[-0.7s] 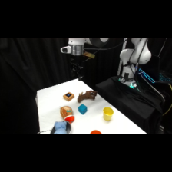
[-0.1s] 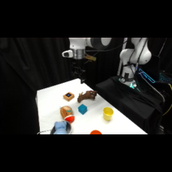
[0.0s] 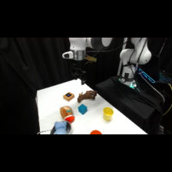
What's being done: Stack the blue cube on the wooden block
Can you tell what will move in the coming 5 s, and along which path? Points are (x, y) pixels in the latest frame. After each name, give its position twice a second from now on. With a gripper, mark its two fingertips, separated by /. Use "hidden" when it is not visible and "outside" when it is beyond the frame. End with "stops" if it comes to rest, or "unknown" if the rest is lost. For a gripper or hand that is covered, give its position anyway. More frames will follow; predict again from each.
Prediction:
blue cube: (83, 109) (83, 109) (83, 109) (83, 109) (83, 109) (83, 109) (83, 109) (83, 109) (82, 107) (80, 102) (76, 95)
gripper: (76, 79)/(83, 84) (76, 85)/(83, 91) (76, 92)/(83, 98) (76, 97)/(82, 103) (78, 100)/(84, 106) (79, 103)/(85, 109) (80, 105)/(86, 111) (82, 107)/(86, 111) (81, 107)/(84, 110) (80, 101)/(84, 104) (76, 93)/(78, 96)

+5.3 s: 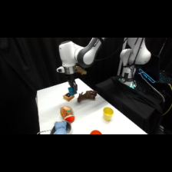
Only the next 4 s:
blue cube: (72, 91) (68, 88) (67, 87) (68, 89) (69, 91) (69, 92) (69, 93) stops
gripper: (73, 90)/(75, 92) (69, 87)/(70, 89) (68, 87)/(69, 89) (70, 88)/(70, 91) (70, 90)/(70, 93) (70, 92)/(69, 94) (69, 91)/(69, 95) (68, 88)/(67, 93) (66, 82)/(65, 87)

